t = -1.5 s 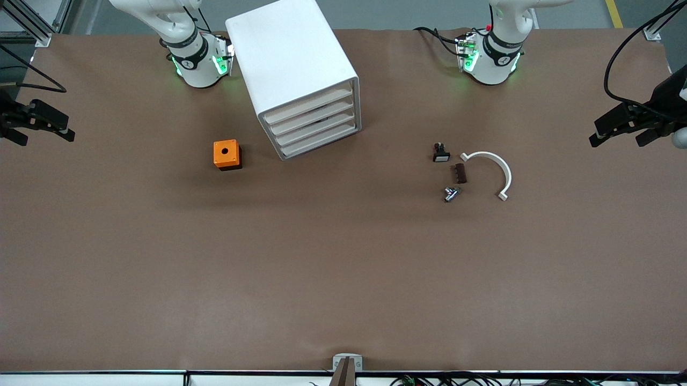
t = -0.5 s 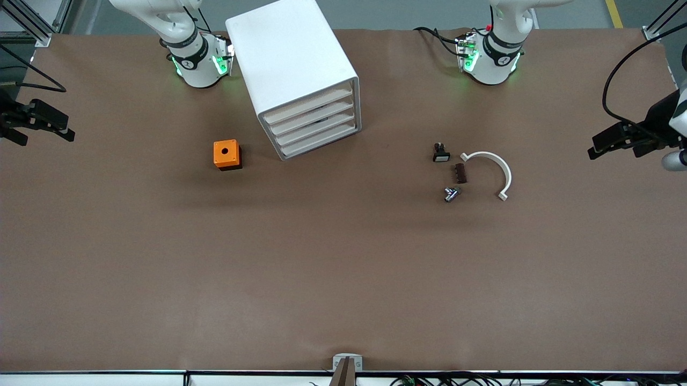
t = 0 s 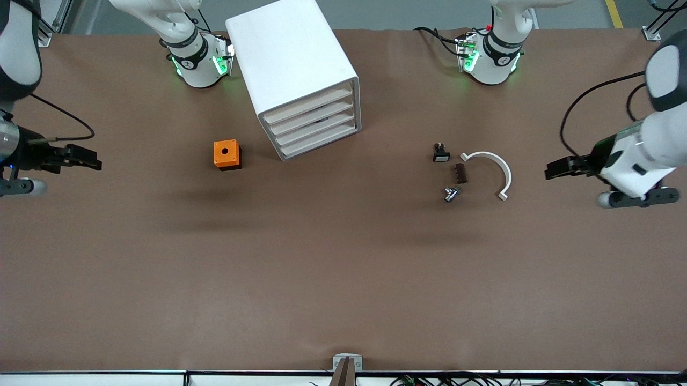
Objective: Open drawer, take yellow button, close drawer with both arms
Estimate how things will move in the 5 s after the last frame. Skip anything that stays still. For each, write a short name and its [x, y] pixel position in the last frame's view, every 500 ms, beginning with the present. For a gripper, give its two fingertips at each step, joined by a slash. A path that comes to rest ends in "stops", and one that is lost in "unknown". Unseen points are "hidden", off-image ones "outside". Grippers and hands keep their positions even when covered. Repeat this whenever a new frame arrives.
white cabinet drawer: [307, 101] [307, 101] [307, 101] [307, 101] [307, 101] [307, 101] [307, 101] [307, 101] [307, 102] [310, 107] [314, 116]
robot's left gripper: [547, 176]/[584, 172] [457, 164]/[491, 151] [384, 158]/[406, 130] [348, 152]/[357, 120] [346, 135]/[348, 110] [344, 123]/[345, 108] [336, 108]/[336, 95] [333, 95]/[333, 88] [333, 89]/[333, 87] [337, 97]/[337, 95] [347, 124]/[347, 121]
robot's right gripper: [60, 169]/[98, 166] [76, 166]/[112, 173] [136, 158]/[165, 177] [136, 160]/[164, 179] [134, 160]/[161, 179] [134, 161]/[161, 180] [137, 161]/[165, 180] [135, 162]/[162, 181] [128, 158]/[155, 178] [170, 152]/[192, 178] [247, 122]/[266, 150]

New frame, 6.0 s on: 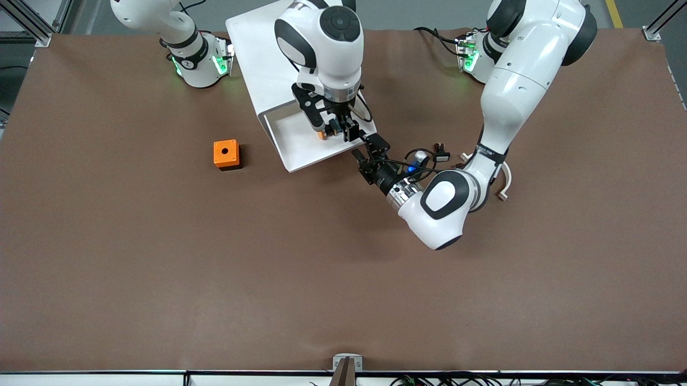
white cabinet drawer: [319, 124] [319, 124] [319, 124] [319, 124] [319, 124] [319, 124] [317, 121] [314, 114] [310, 107] [308, 102] [307, 101]
yellow push button with black body: [332, 130] [333, 130] [334, 130] [331, 120] [263, 145] [192, 180] [156, 207] [151, 220] [145, 232] [148, 242] [154, 247]
robot's left gripper: [354, 148]/[357, 132] [354, 167]/[370, 140] [367, 184]/[389, 158] [380, 208]/[405, 186] [369, 215]/[397, 198] [345, 194]/[374, 180] [325, 175]/[354, 162] [317, 164]/[345, 151] [306, 148]/[334, 134] [298, 132]/[325, 118] [297, 128]/[322, 112]
robot's right gripper: [331, 113]/[346, 138] [330, 117]/[347, 142] [336, 122]/[348, 137] [337, 112]/[346, 123] [289, 122]/[302, 133] [190, 163]/[205, 171] [139, 202]/[153, 206] [121, 207]/[135, 209] [139, 220]/[151, 220] [145, 233]/[158, 232] [151, 237]/[163, 237]

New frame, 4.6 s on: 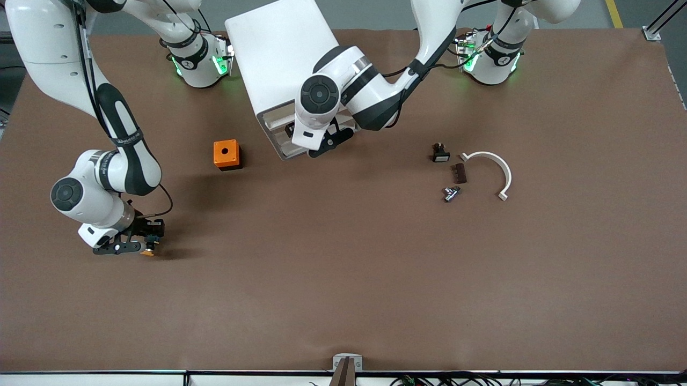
robot's left gripper: [297, 130]/[323, 115] [297, 128]/[322, 112] [295, 128]/[320, 111] [310, 156]/[334, 136] [378, 199]/[405, 178] [479, 185]/[512, 171] [534, 166]/[573, 159] [588, 155]/[630, 153] [590, 143]/[631, 141] [598, 139]/[639, 136] [592, 141]/[633, 140]
robot's right gripper: [147, 234]/[159, 233] [150, 238]/[163, 238] [136, 238]/[165, 235] [116, 206]/[147, 204] [90, 152]/[126, 155] [66, 141]/[105, 144] [56, 145]/[96, 149] [43, 129]/[85, 132] [34, 122]/[77, 125] [25, 126]/[69, 125] [19, 130]/[65, 126]

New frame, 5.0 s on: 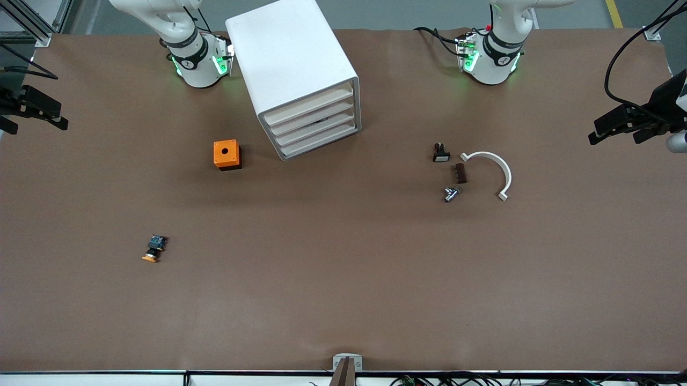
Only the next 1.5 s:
robot's left gripper: [592, 141]/[633, 140] [597, 142]/[640, 141] [604, 141]/[648, 140] [602, 140]/[647, 141]

